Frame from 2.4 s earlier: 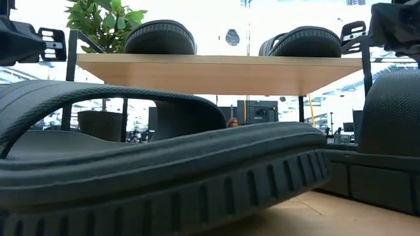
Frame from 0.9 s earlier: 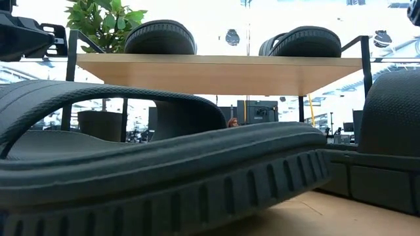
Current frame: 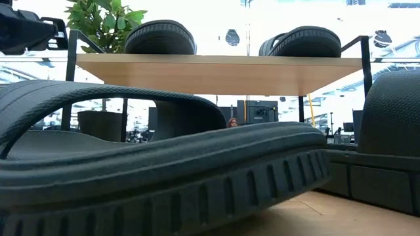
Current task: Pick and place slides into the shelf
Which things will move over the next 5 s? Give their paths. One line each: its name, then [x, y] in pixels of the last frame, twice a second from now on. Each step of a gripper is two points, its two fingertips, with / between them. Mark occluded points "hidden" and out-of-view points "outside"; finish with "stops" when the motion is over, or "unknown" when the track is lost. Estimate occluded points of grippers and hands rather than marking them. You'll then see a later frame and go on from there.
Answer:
black slide sandal: [379, 148] [379, 148] [379, 148] [373, 149] [359, 125] [341, 85] [330, 72] [326, 84] [323, 120] [315, 137] [313, 144]
robot's left gripper: [53, 28]/[52, 28] [54, 12]/[54, 11] [68, 21]/[67, 20] [68, 28]/[66, 27] [68, 30]/[66, 28] [68, 39]/[64, 37] stops
robot's right gripper: outside outside outside outside outside/[395, 122] [362, 24]/[362, 23] [332, 24]/[332, 24] [305, 73]/[305, 73] [301, 109]/[301, 109] [303, 130]/[303, 130] [312, 152]/[309, 145]

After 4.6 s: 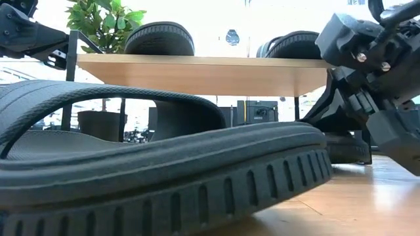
black slide sandal: [297, 47] [297, 47] [297, 47] [297, 47] [297, 47] [297, 47] [298, 45] [299, 43] [303, 40] [306, 37] [306, 37]
robot's left gripper: [68, 39]/[65, 38] [67, 39]/[64, 38] [66, 39]/[63, 37] [50, 17]/[45, 14] outside outside outside outside outside stops
robot's right gripper: [304, 134]/[304, 133] [315, 155]/[310, 145] [330, 115]/[318, 96] [344, 12]/[343, 11] [354, 20]/[354, 20] [342, 75]/[342, 75] [341, 73]/[341, 73] [354, 56]/[354, 56] [362, 50]/[362, 50] [369, 59]/[369, 59] [374, 52]/[374, 52]

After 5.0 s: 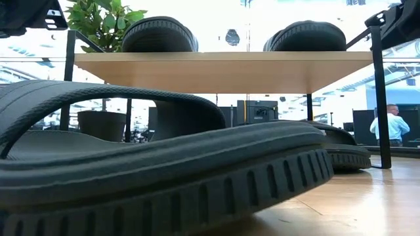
black slide sandal: [148, 163] [148, 163] [148, 163] [148, 163] [148, 163] [148, 163] [148, 163] [148, 163] [153, 160] [167, 118] [118, 46]
robot's left gripper: outside outside outside outside outside [95, 65]/outside [58, 99]/outside [88, 129]/outside [99, 135]/outside outside outside
robot's right gripper: [374, 50]/[374, 50] [386, 3]/[386, 3] outside outside outside stops

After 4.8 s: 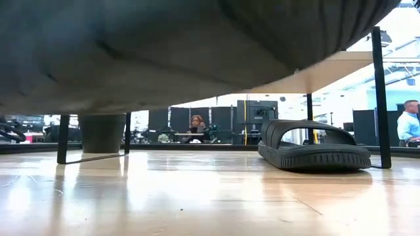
black slide sandal: [167, 47] [62, 45] [85, 50] [129, 96] [165, 144] [200, 160] [208, 164] stops
wooden shelf with black metal legs: [222, 79] [222, 79] [222, 79] [227, 81] [230, 83] stops
black slide sandal: hidden [160, 36] [160, 36] [164, 42] [167, 47] stops
robot's left gripper: outside outside outside outside [67, 102]/[52, 98] [148, 111]/[57, 95] outside [90, 28]/[71, 25] [69, 13]/outside [72, 31]/[48, 28] [84, 49]/[76, 50]

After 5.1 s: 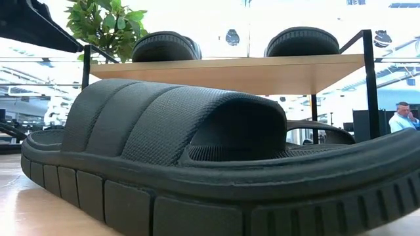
wooden shelf with black metal legs: [230, 83] [235, 82] [242, 81] stops
black slide sandal: [167, 47] [172, 46] [183, 40] stops
black slide sandal: [303, 43] [309, 43] [322, 42] stops
robot's left gripper: [86, 51]/[81, 53] [100, 59]/[96, 66] [109, 51]/[93, 56] [108, 51]/[93, 56] [109, 51]/[93, 57] [112, 52]/[100, 58] [114, 57]/[100, 63] [114, 56]/[100, 60] [114, 56]/[99, 60] [98, 58]/[79, 66] [70, 56]/[50, 58]
robot's right gripper: outside outside outside outside outside outside [398, 33]/[398, 33] [376, 59]/[376, 59] [378, 53]/[378, 53] outside outside

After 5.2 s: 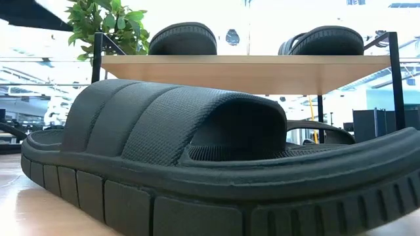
black slide sandal: [209, 165] [209, 165] [209, 165] [209, 165] [209, 165] [209, 165] [209, 165] [209, 165] [209, 155] [210, 104] [235, 47]
robot's left gripper: [76, 29]/[65, 23] outside outside outside outside outside stops
robot's right gripper: outside outside outside outside outside outside [308, 6]/outside [239, 120]/[213, 68] [222, 151]/[199, 102] [205, 89]/[205, 87] [232, 17]/[232, 17]

